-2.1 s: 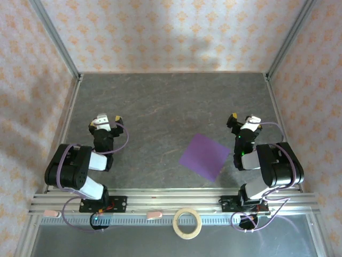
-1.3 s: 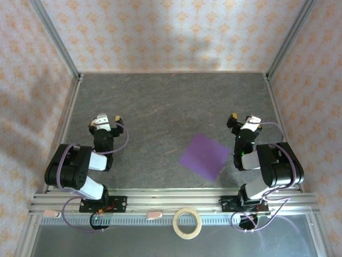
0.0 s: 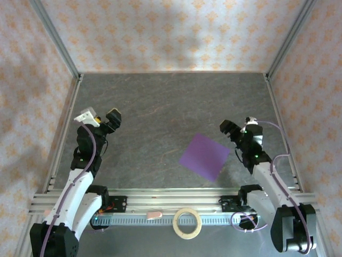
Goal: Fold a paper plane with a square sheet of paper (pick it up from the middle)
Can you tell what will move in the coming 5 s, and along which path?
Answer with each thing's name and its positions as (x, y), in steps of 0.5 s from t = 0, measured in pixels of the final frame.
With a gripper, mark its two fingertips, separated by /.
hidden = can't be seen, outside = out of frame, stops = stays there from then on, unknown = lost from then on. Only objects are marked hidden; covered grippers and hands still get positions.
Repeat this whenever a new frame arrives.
purple square paper sheet: (205, 156) (204, 155) (195, 147) (183, 135) (180, 133) (179, 133) stops
robot's left gripper: (99, 117)/(114, 110) (115, 124)/(128, 116) (114, 128)/(128, 121) (114, 130)/(129, 123) (117, 130)/(131, 123) (121, 129)/(134, 123) (134, 130)/(148, 124) (166, 126)/(183, 124) (168, 131)/(186, 129) (168, 130)/(185, 129) (167, 133)/(184, 132)
robot's right gripper: (224, 123)/(235, 130) (202, 147)/(213, 153) (184, 138)/(196, 141) (172, 126)/(184, 127) (177, 126)/(190, 128) (177, 134)/(189, 134) (176, 123)/(189, 123) (207, 121)/(219, 129) (211, 121)/(225, 131) stops

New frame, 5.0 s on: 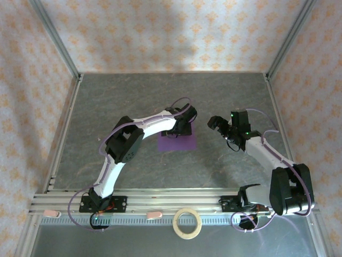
robot's left gripper: (167, 133)/(184, 132) (167, 133)/(183, 132) (167, 133)/(183, 132) (171, 132)/(181, 132) (176, 133)/(181, 133) (177, 126)/(182, 126) (178, 131)/(182, 130) (176, 136)/(180, 135) (174, 139)/(178, 137) (167, 135)/(176, 133) (165, 135)/(174, 135)
robot's right gripper: (211, 123)/(225, 132) (211, 123)/(225, 132) (211, 124)/(225, 133) (210, 124)/(223, 133) (208, 126)/(221, 135) (205, 122)/(216, 132) (201, 120)/(208, 127) (193, 124)/(201, 129) (193, 127)/(200, 131) (190, 129)/(197, 134) (186, 131)/(189, 133)

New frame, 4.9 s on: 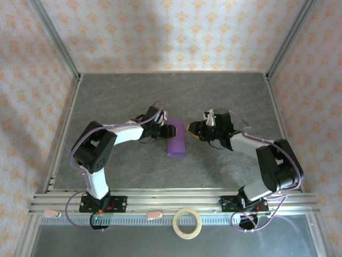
robot's right gripper: (187, 130)/(190, 132) (186, 133)/(187, 134) (183, 135)/(183, 135) (183, 138)/(183, 138) (183, 137)/(183, 137) (183, 137)/(183, 137) (183, 137)/(183, 137) (187, 129)/(188, 130) (187, 135)/(188, 136) (186, 141)/(186, 142) (183, 140)/(183, 140)

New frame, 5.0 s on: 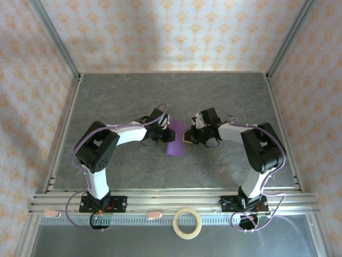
robot's right gripper: (183, 140)/(183, 140) (189, 134)/(189, 134) (194, 133)/(194, 133) (194, 133)/(194, 133) (181, 135)/(181, 135) (181, 139)/(181, 139) (182, 140)/(182, 140) (182, 140)/(182, 140) (181, 140)/(182, 140) (191, 127)/(193, 128) (195, 133)/(197, 134)

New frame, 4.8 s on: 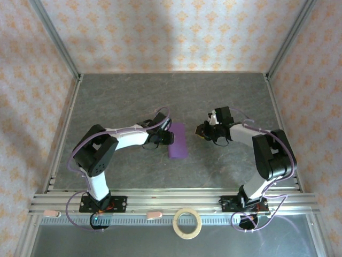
robot's left gripper: (164, 139)/(171, 139) (163, 138)/(171, 139) (164, 138)/(172, 140) (164, 138)/(172, 140) (163, 138)/(172, 140) (164, 138)/(171, 140) (163, 138)/(172, 140) (163, 137)/(172, 140) (163, 136)/(173, 138) (164, 134)/(175, 133) (166, 139)/(176, 137)
robot's right gripper: (195, 133)/(197, 134) (195, 133)/(197, 134) (194, 133)/(195, 134) (193, 133)/(195, 134) (193, 134)/(195, 135) (193, 135)/(194, 136) (192, 135)/(194, 136) (185, 140)/(187, 141) (184, 143)/(184, 143) stops

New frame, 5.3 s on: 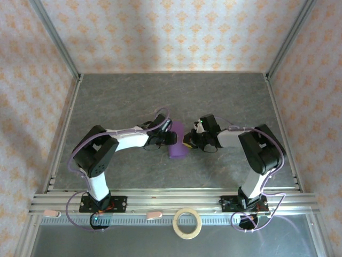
robot's right gripper: (182, 142)/(183, 143) (184, 137)/(185, 138) (186, 137)/(187, 138) (186, 138)/(188, 139) (186, 138)/(188, 139) (186, 138)/(188, 139) (186, 138)/(188, 139) (186, 138)/(187, 139) (185, 140)/(186, 140) (178, 137)/(179, 137) (178, 140)/(178, 140)

